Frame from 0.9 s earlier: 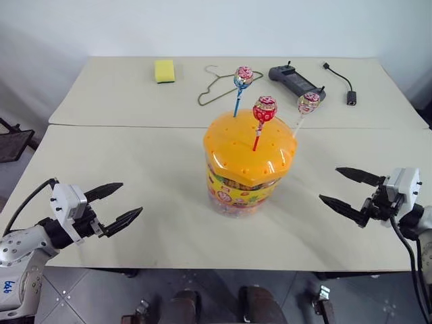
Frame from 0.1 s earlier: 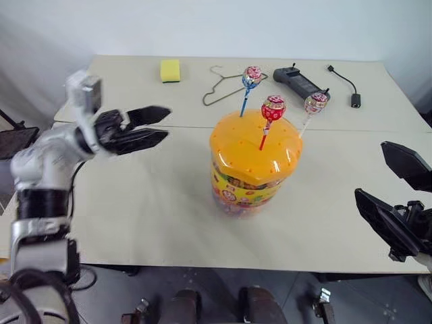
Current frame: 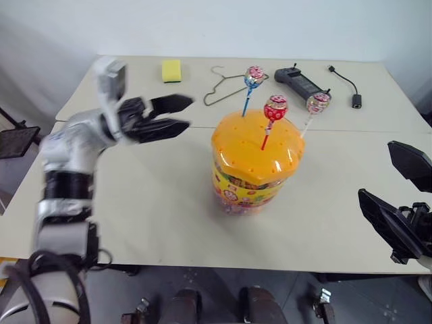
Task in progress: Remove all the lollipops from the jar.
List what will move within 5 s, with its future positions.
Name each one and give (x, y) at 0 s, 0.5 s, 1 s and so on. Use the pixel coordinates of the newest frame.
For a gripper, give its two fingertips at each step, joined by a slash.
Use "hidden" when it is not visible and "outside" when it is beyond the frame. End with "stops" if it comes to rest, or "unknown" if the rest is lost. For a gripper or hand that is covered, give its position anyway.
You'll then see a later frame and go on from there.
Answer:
blue lollipop: (252, 85) (246, 85) (223, 29) (134, 144) (110, 205) (99, 211) (95, 210) stops
pink lollipop with white stick: (306, 110) (306, 110) (306, 110) (306, 110) (306, 110) (306, 110) (306, 110) (364, 84) (378, 147) (361, 200) (363, 206)
left gripper: (194, 101)/(190, 124) (243, 91)/(241, 104) (229, 18)/(232, 20) (140, 141)/(142, 143) (116, 205)/(119, 208) (118, 159)/(116, 177) (139, 123)/(132, 152) (161, 120)/(148, 154) (182, 146)/(168, 187) (185, 154)/(176, 193) (165, 139)/(159, 167)
right gripper: (389, 142)/(359, 190) (392, 152)/(357, 196) (370, 145)/(343, 199) (311, 185)/(311, 240) (303, 187)/(307, 234) (314, 128)/(307, 164) (300, 113)/(293, 132) (341, 99)/(337, 106) (370, 158)/(367, 161) (353, 191)/(346, 200) (280, 146)/(274, 167)

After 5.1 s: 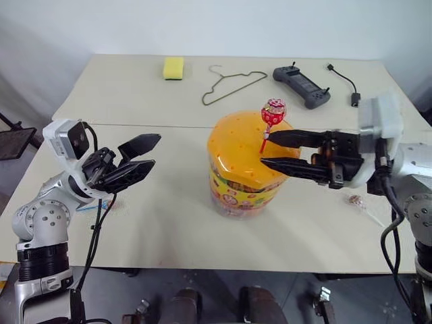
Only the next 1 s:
red lollipop: (271, 120) (281, 99) (383, 169)
left gripper: (161, 136)/(155, 161) (169, 136)/(162, 164) (194, 159)/(190, 200)
right gripper: (266, 136)/(260, 160) (266, 123)/(263, 127) (386, 183)/(384, 186)

